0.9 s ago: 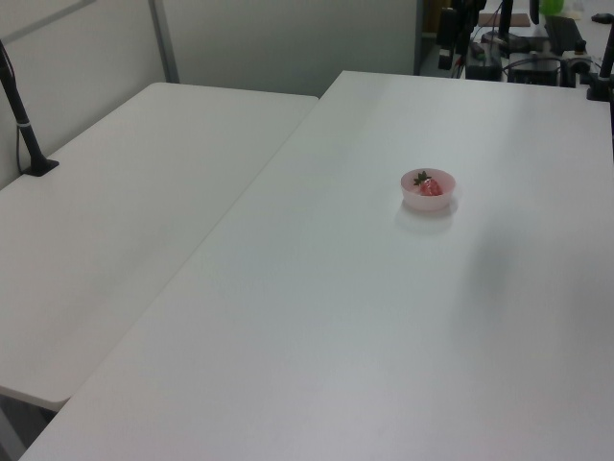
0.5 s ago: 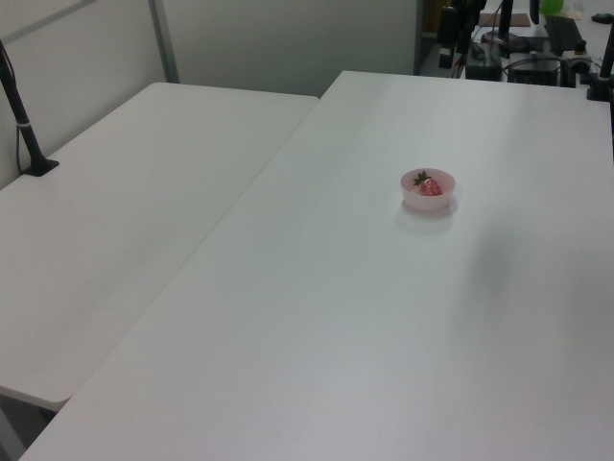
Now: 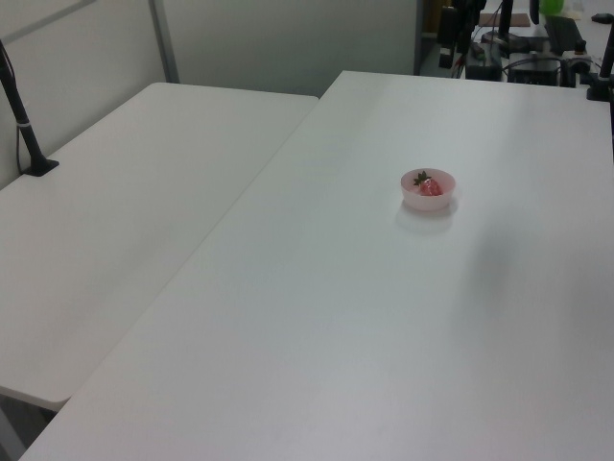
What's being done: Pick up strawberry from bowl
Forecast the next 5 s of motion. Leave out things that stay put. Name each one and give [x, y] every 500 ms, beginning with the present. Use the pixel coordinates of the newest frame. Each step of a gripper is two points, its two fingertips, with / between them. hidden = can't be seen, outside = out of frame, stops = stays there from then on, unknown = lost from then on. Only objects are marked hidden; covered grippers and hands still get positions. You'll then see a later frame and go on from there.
red strawberry: [429, 187] [429, 187] [429, 187] [429, 187] [429, 187] [429, 187] [430, 187] [430, 189] [426, 187] [422, 178] [442, 148]
gripper: [461, 54]/[445, 68] [467, 56]/[461, 72] [458, 95]/[451, 111] [452, 130]/[438, 144] [443, 163]/[425, 177] [436, 176]/[419, 189] [441, 183]/[425, 197] [440, 191]/[427, 203] [435, 190]/[426, 199] [430, 180]/[421, 188] [448, 149]/[442, 157]

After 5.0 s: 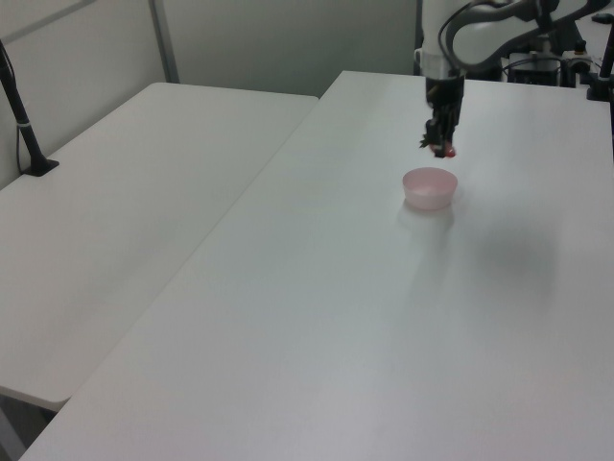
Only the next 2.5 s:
red strawberry: [440, 149] [484, 136] [499, 142] [501, 150] stops
gripper: [447, 150]/[440, 158] [489, 136]/[486, 144] [511, 144]/[508, 153] [511, 141]/[506, 157] [499, 118]/[489, 139] [471, 100]/[454, 121]

